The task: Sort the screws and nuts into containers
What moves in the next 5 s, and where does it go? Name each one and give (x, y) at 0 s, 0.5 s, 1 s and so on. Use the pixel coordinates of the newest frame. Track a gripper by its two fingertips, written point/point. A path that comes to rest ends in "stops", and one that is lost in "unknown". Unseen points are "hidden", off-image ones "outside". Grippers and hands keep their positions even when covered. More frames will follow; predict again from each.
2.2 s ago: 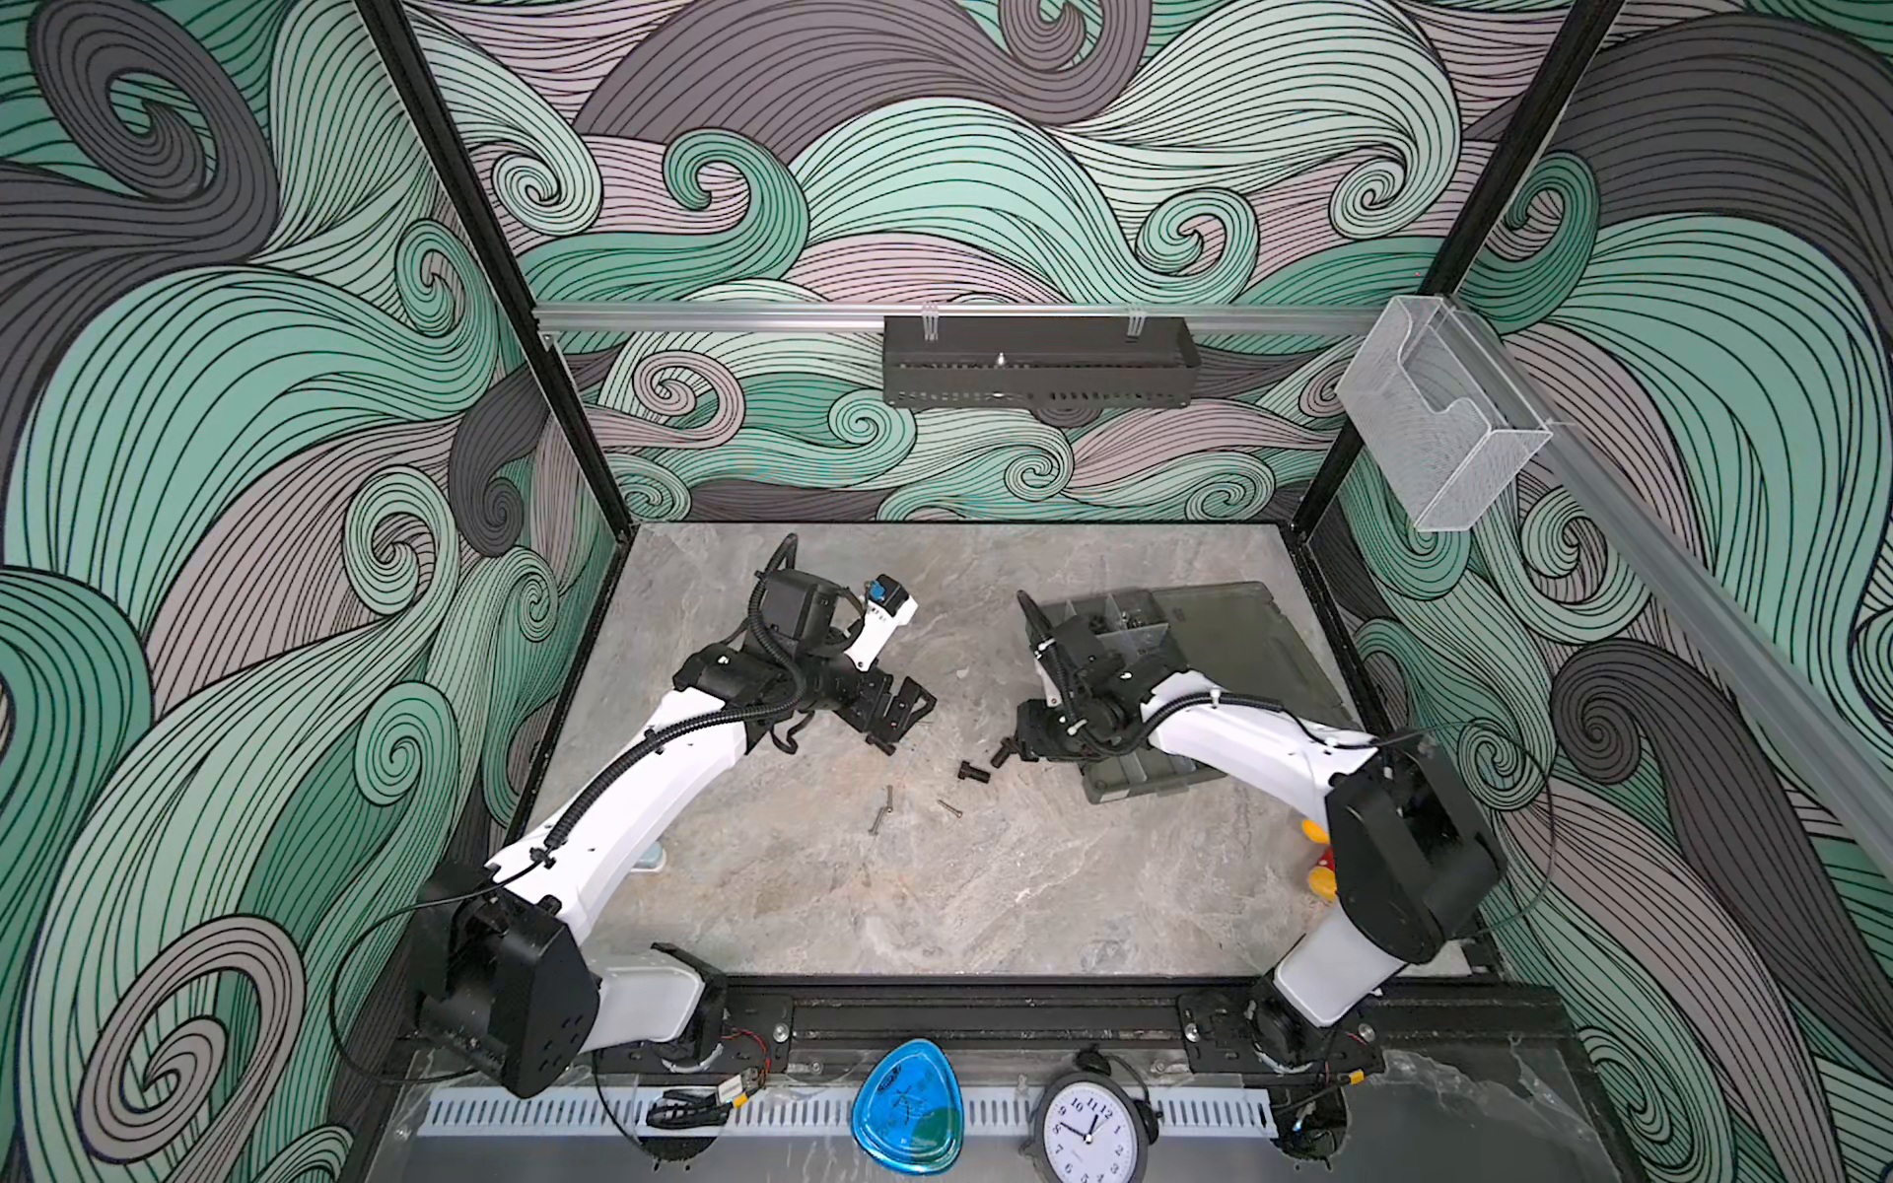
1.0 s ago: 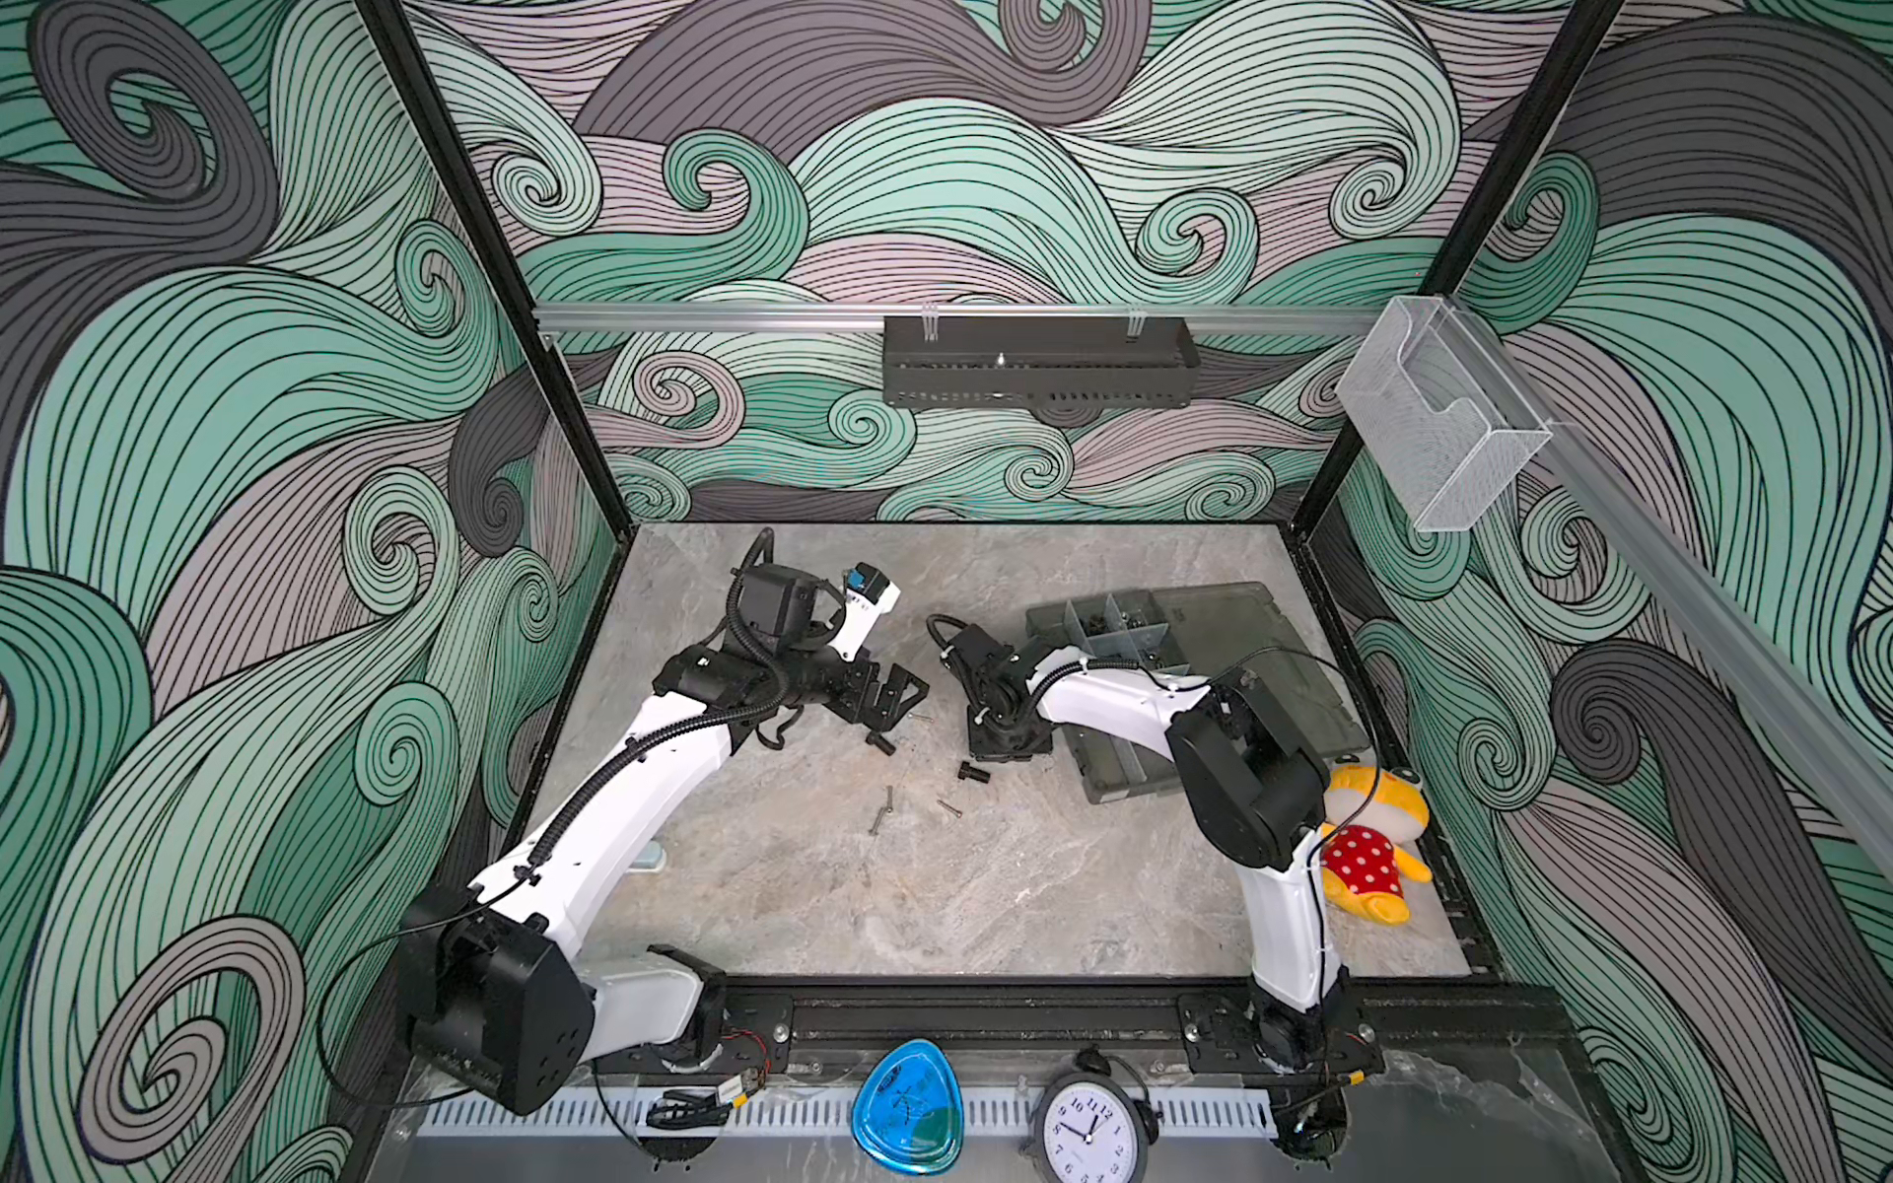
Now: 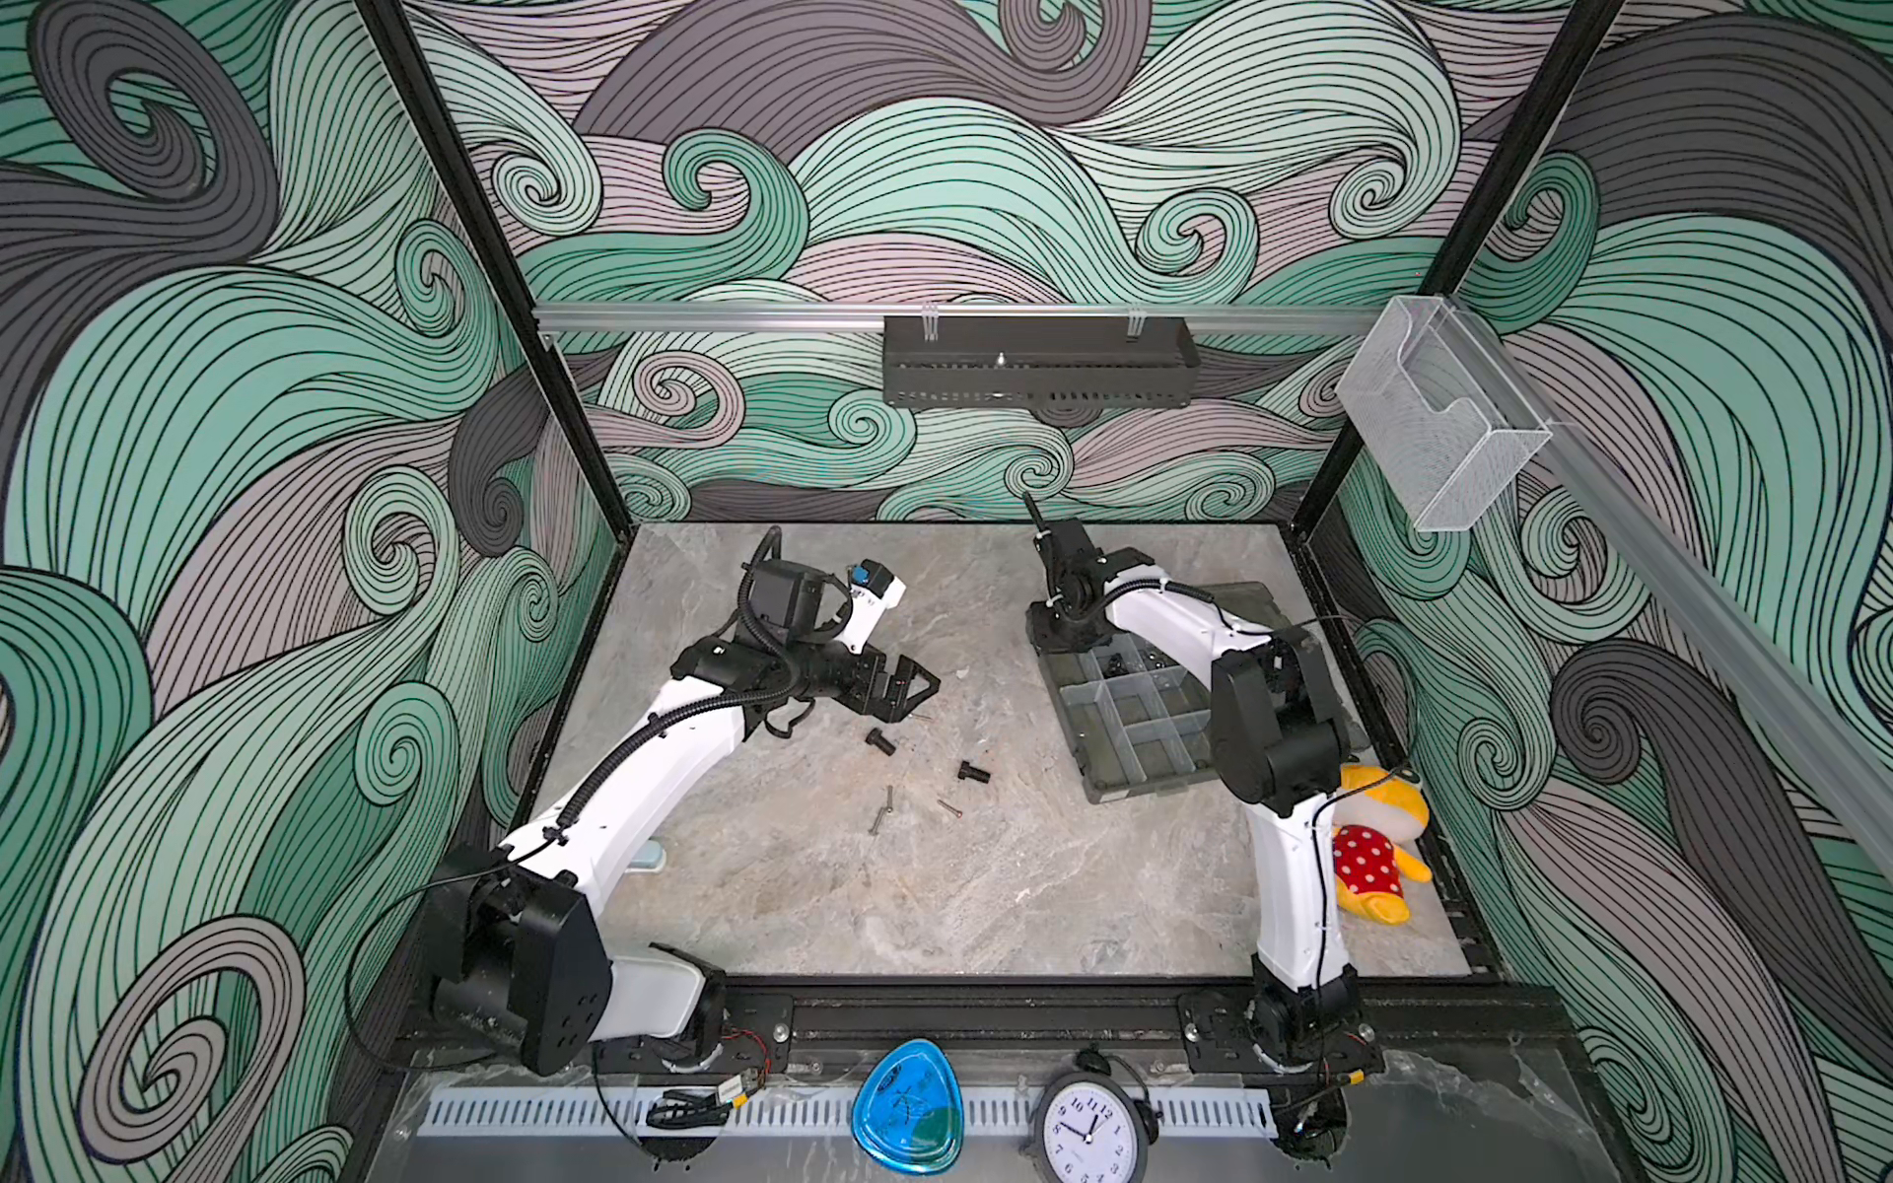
robot's left gripper: (883, 658)/(938, 685) (885, 658)/(939, 685) (873, 667)/(926, 699) (872, 666)/(923, 698) (863, 651)/(916, 682) (859, 644)/(913, 672) (875, 650)/(925, 675) (889, 658)/(936, 685) (888, 658)/(935, 686) (836, 635)/(893, 661) (803, 733)/(864, 752)
robot's right gripper: (1051, 643)/(1059, 642) (1048, 644)/(1066, 643) (1003, 701)/(1041, 686) (981, 780)/(1015, 754) (968, 779)/(984, 764) (990, 740)/(998, 735) (1044, 639)/(1052, 637) (1053, 649)/(1062, 647) (1052, 651)/(1074, 647) (919, 726)/(951, 708) (872, 759)/(903, 738)

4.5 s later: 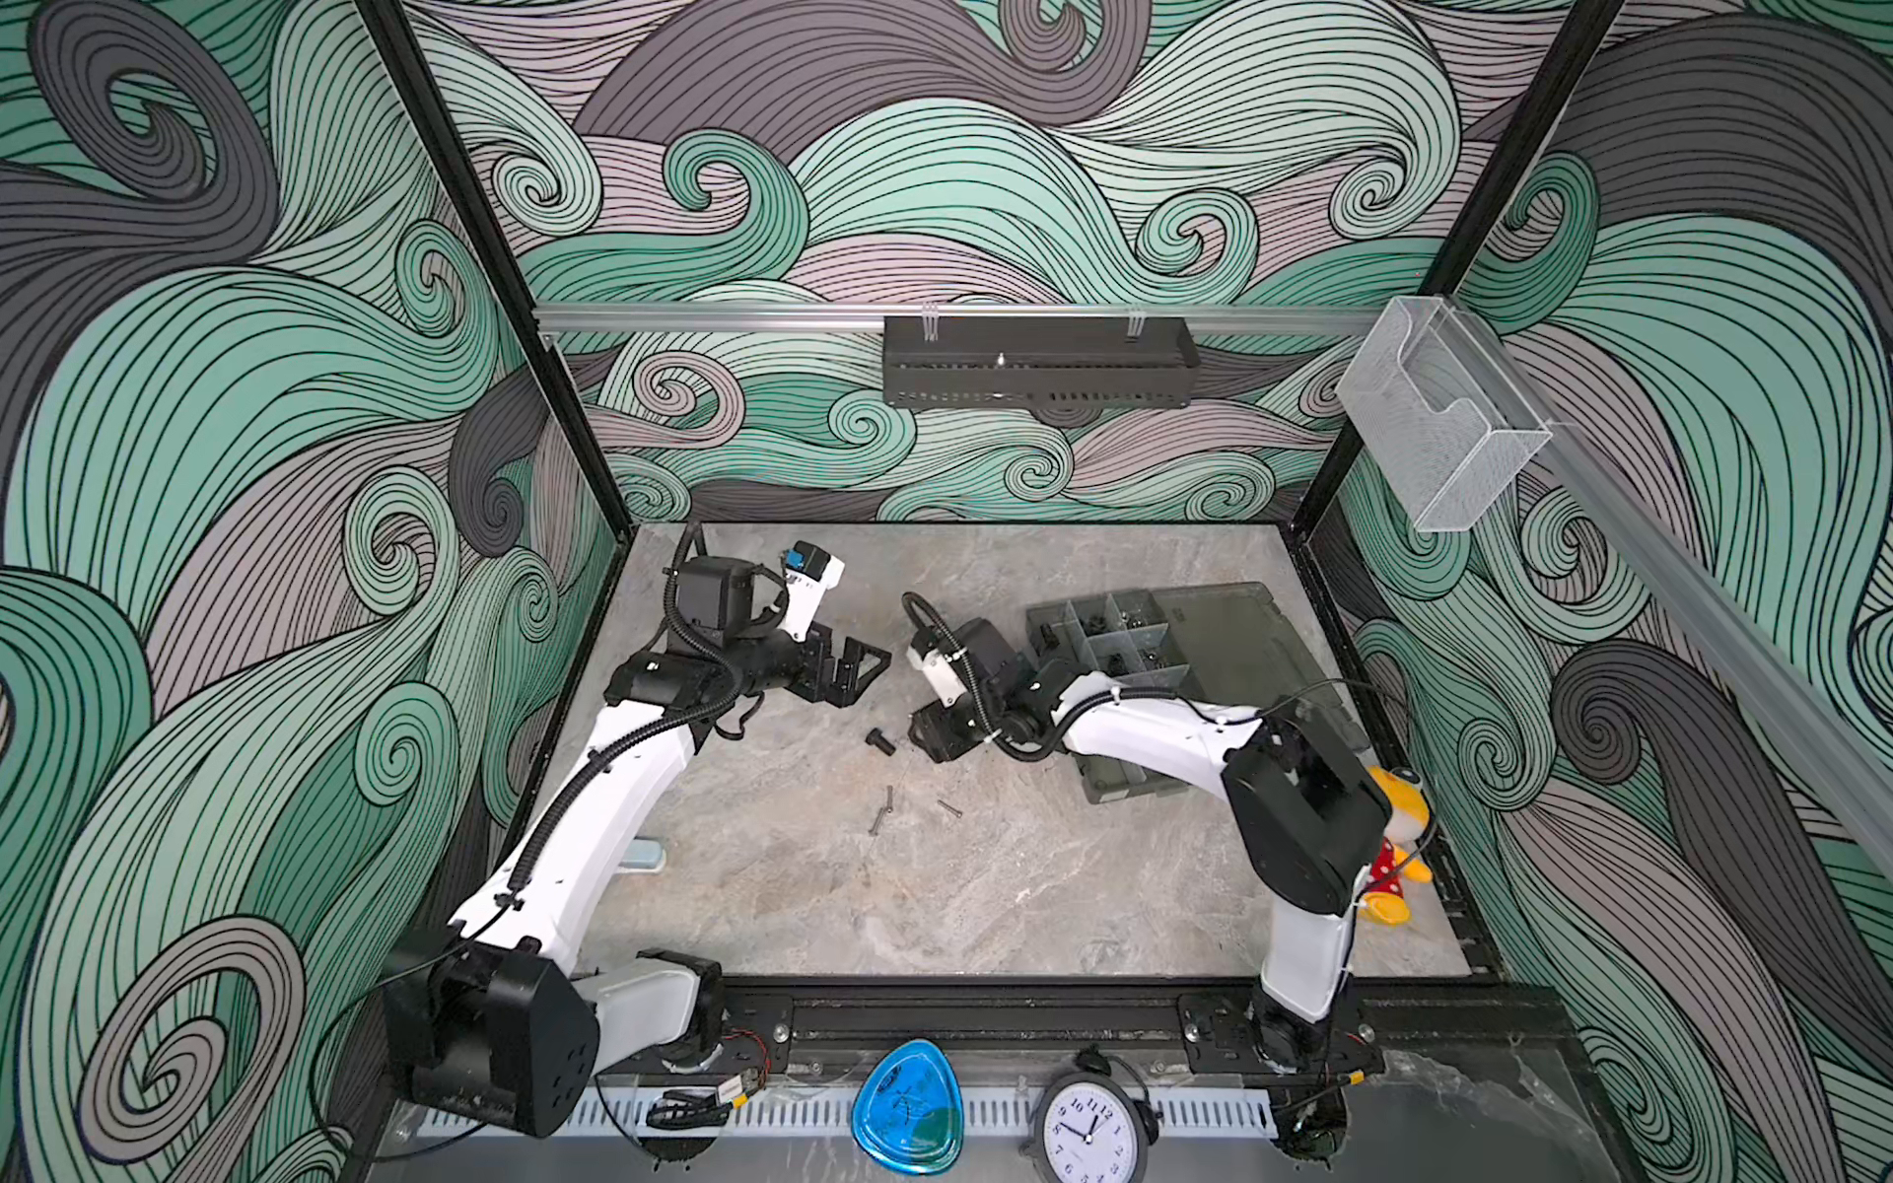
black bolt: (879, 742) (879, 742) (879, 742) (879, 742) hidden hidden hidden hidden (1059, 657) stops
robot's left gripper: (833, 634)/(890, 660) (802, 736)/(863, 754) (790, 716)/(854, 729) (797, 713)/(857, 723) (856, 663)/(910, 680) (860, 672)/(913, 689) (859, 668)/(912, 687) (849, 667)/(904, 691) (832, 727)/(889, 742) (809, 751)/(871, 765) (805, 748)/(868, 762)
robot's right gripper: (913, 735)/(945, 717) (872, 759)/(902, 738) (875, 755)/(888, 745) (915, 722)/(922, 717) (1056, 639)/(1064, 638) (1060, 667)/(1069, 666) (1058, 664)/(1077, 661) (988, 720)/(1024, 699) (952, 808)/(974, 784) (941, 818)/(959, 797) (948, 819)/(958, 806)

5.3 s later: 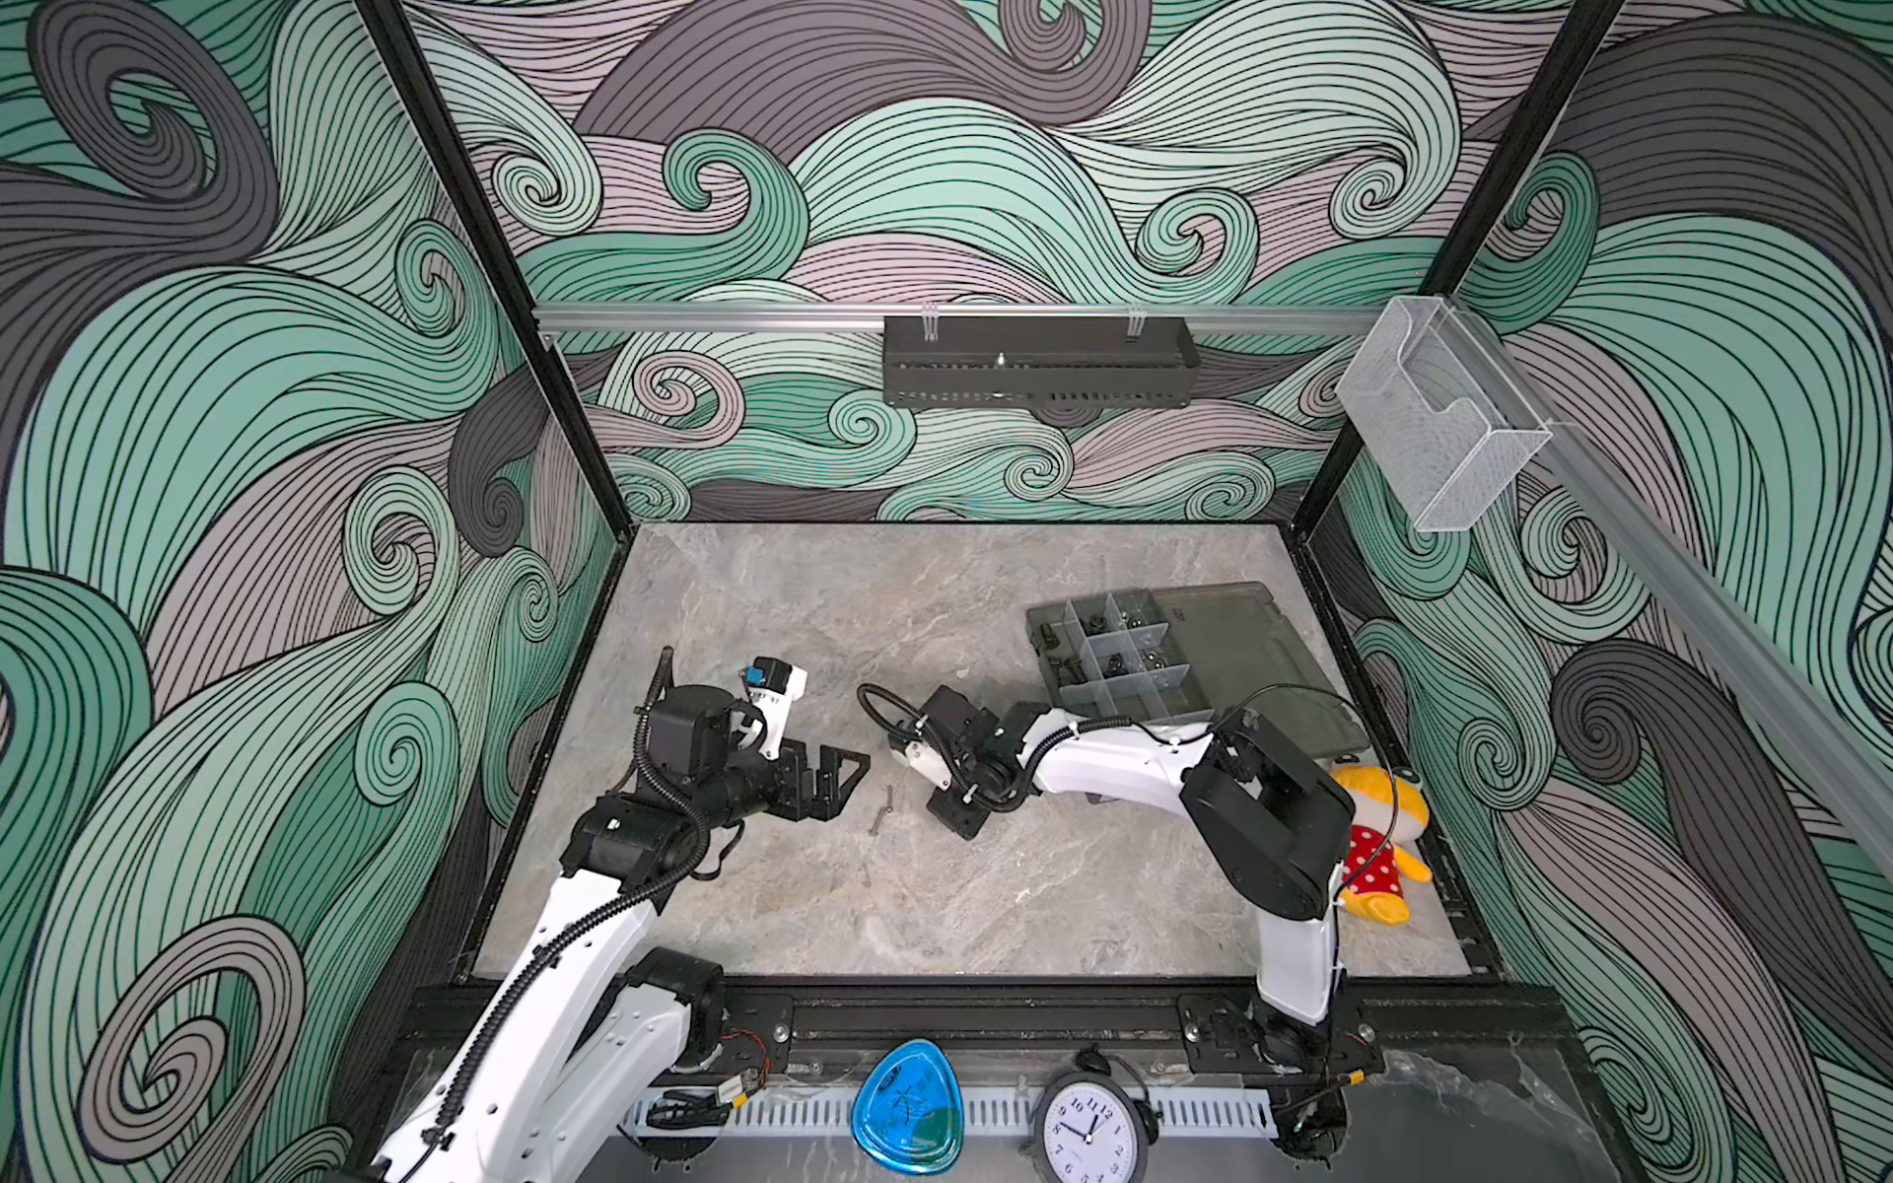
robot's left gripper: (805, 748)/(867, 761) (808, 744)/(870, 758) (853, 747)/(904, 761) (858, 736)/(909, 753) (830, 715)/(888, 736) (809, 706)/(869, 721) stops
robot's right gripper: (950, 813)/(954, 807) (978, 756)/(979, 755) (1085, 719)/(1086, 719) (1085, 722)/(1097, 718) (986, 700)/(1008, 686) (921, 734)/(936, 717) (911, 738)/(924, 719) (923, 747)/(936, 728) (903, 731)/(920, 702) (911, 731)/(923, 705) (921, 723)/(923, 719)

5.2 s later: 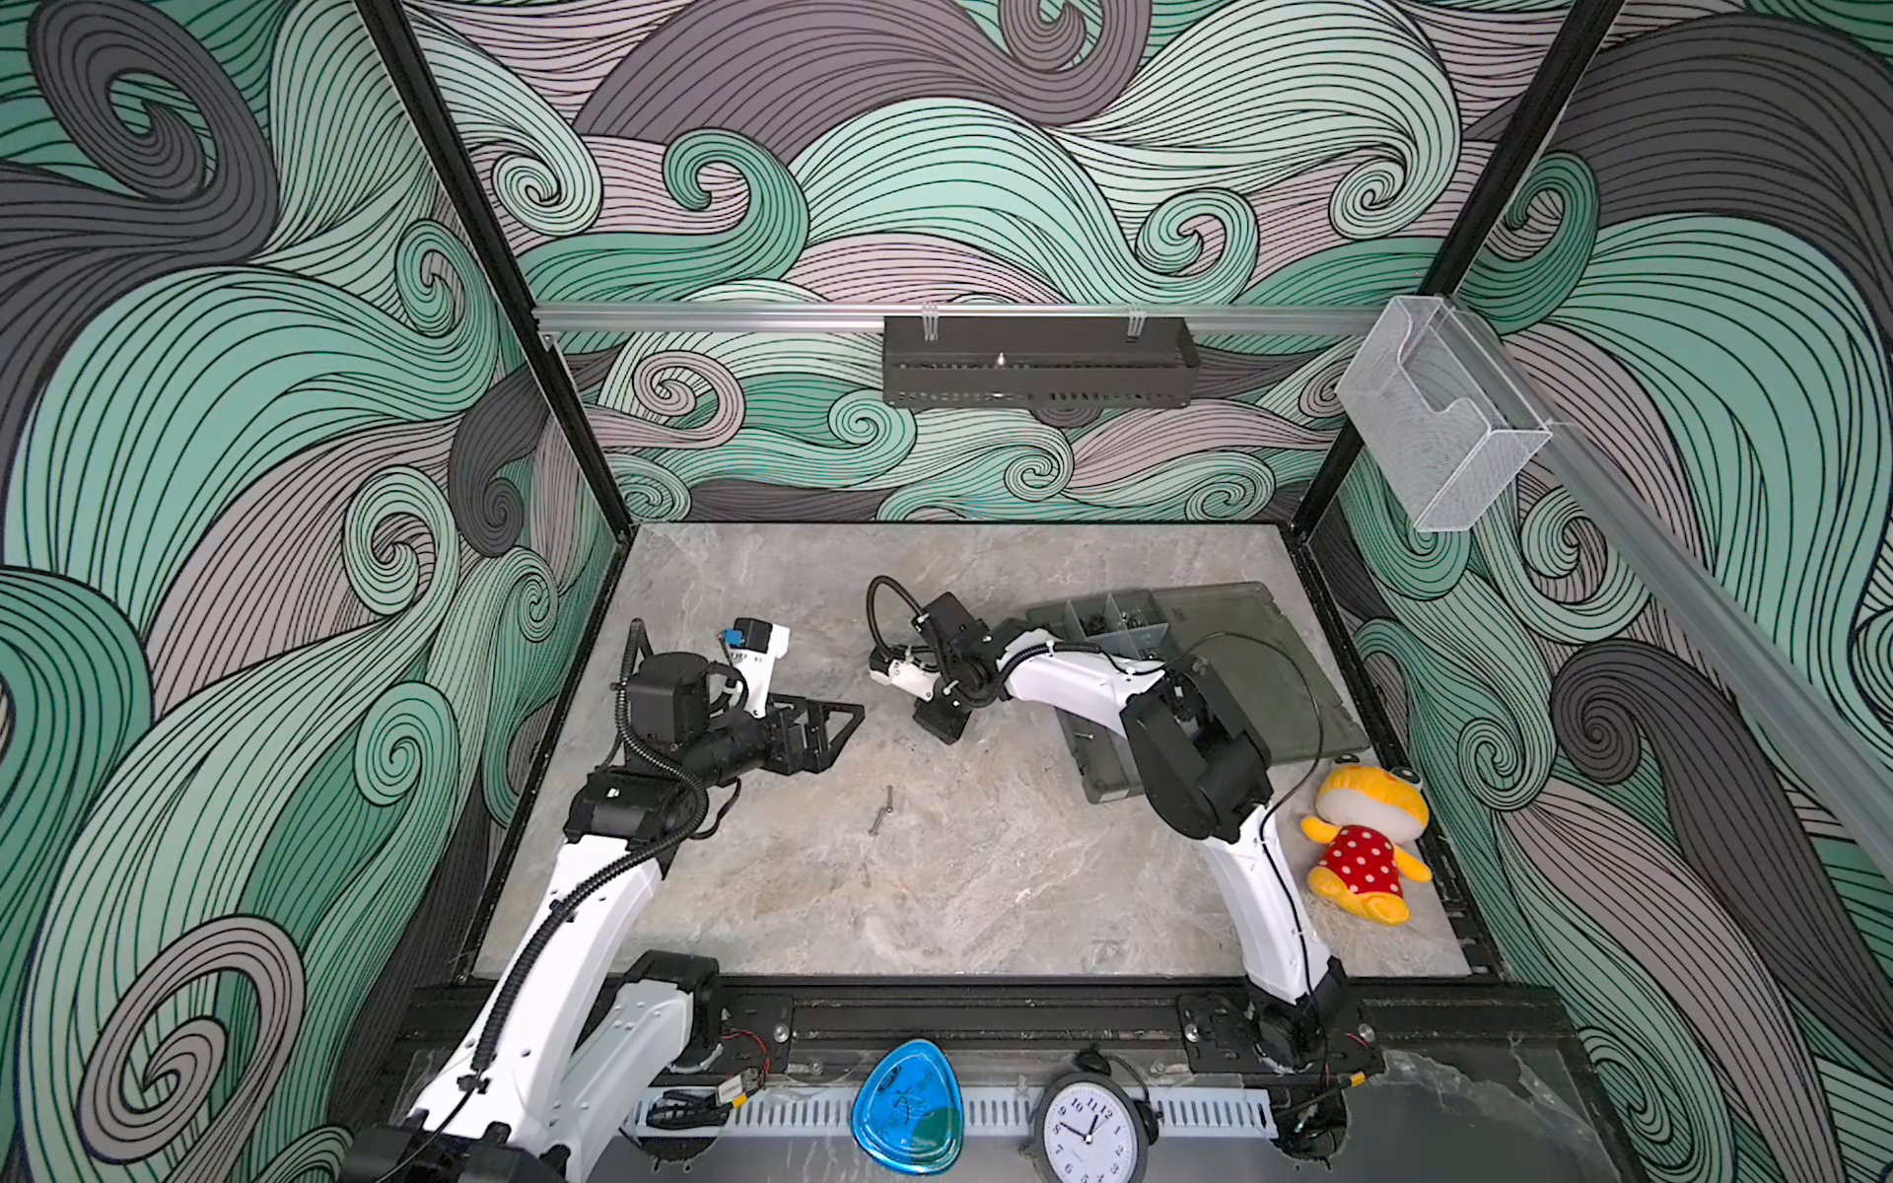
robot's left gripper: (805, 702)/(861, 711) (811, 703)/(865, 713) (872, 747)/(916, 757) (860, 739)/(908, 754) (843, 734)/(897, 751) (789, 752)/(855, 750) (758, 795)/(829, 785) (760, 792)/(829, 785) (764, 790)/(832, 784) (797, 766)/(858, 764) (857, 755)/(908, 764)
robot's right gripper: (924, 722)/(925, 721) (966, 724)/(967, 723) (1074, 706)/(1075, 705) (1085, 722)/(1092, 720) (1076, 711)/(1097, 705) (948, 782)/(972, 775) (881, 794)/(906, 788) (883, 800)/(906, 793) (921, 785)/(929, 783) (985, 762)/(989, 761) (1103, 730)/(1106, 730)

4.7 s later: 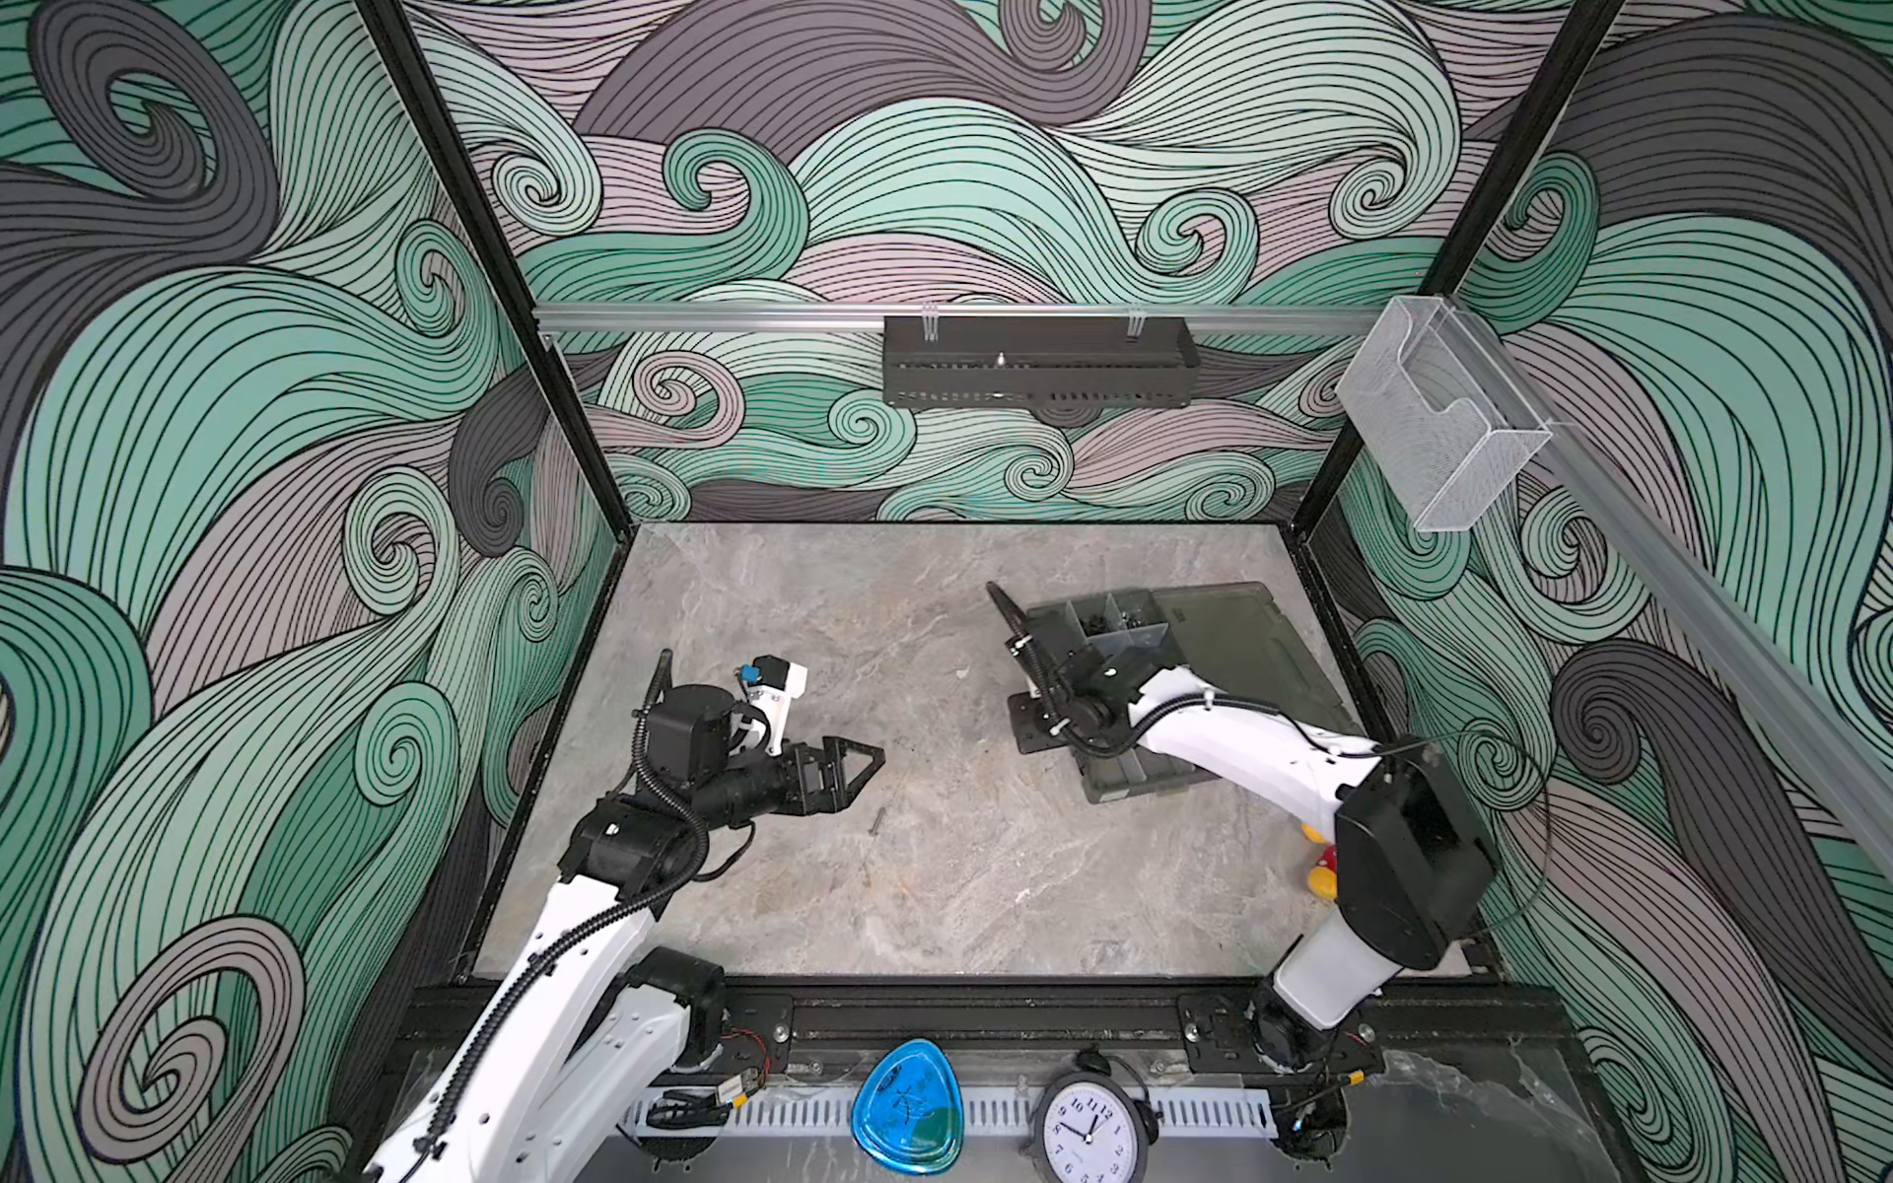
small silver screw: (879, 819) (879, 819) (879, 819) hidden hidden hidden hidden hidden hidden hidden (1088, 733)
robot's left gripper: (827, 756)/(882, 756) (859, 756)/(911, 767) (830, 753)/(890, 764) (775, 808)/(844, 802) (757, 818)/(826, 814) (756, 821)/(824, 820) (760, 817)/(827, 817) (824, 776)/(885, 773) (883, 743)/(945, 744) (900, 735)/(964, 741) (854, 686)/(926, 716)
robot's right gripper: (1030, 726)/(1034, 726) (1105, 728)/(1114, 728) (1064, 730)/(1089, 728) (893, 798)/(925, 791) (868, 820)/(899, 812) (869, 820)/(892, 815) (908, 821)/(909, 821) (999, 755)/(1001, 755) (1089, 715)/(1091, 715) (1094, 728)/(1104, 727) (1096, 650)/(1173, 644)

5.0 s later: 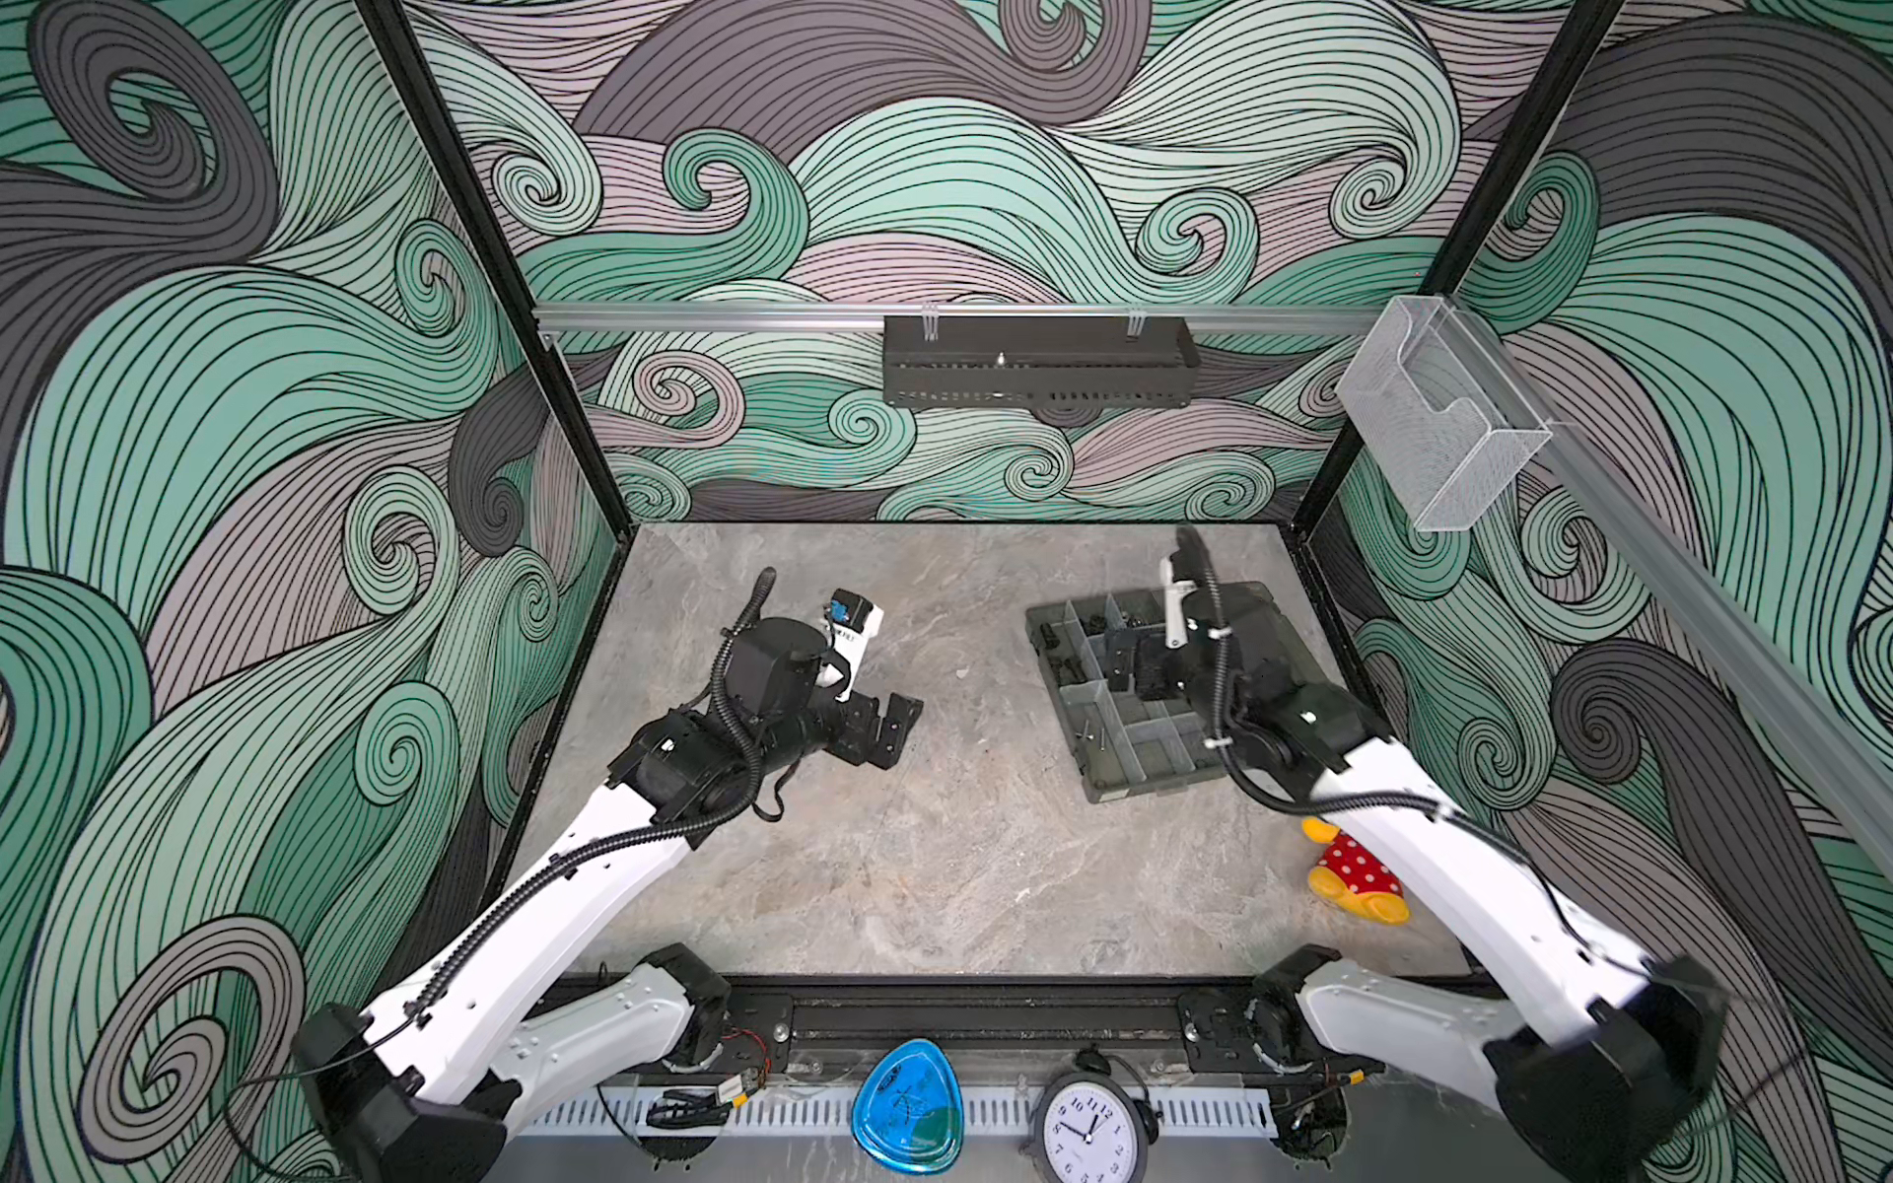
robot's left gripper: (844, 675)/(919, 705) (753, 669)/(830, 685) (673, 694)/(749, 685) (691, 696)/(764, 690) (690, 681)/(762, 674) stops
robot's right gripper: (1106, 639)/(1185, 634) (1236, 661)/(1327, 674) (1246, 674)/(1333, 694) (1254, 693)/(1340, 716) (1221, 716)/(1300, 731) (1237, 691)/(1311, 708) (1191, 680)/(1258, 688) (1165, 675)/(1231, 675) (1182, 693)/(1251, 699) (1182, 693)/(1251, 698) (1166, 667)/(1235, 668)

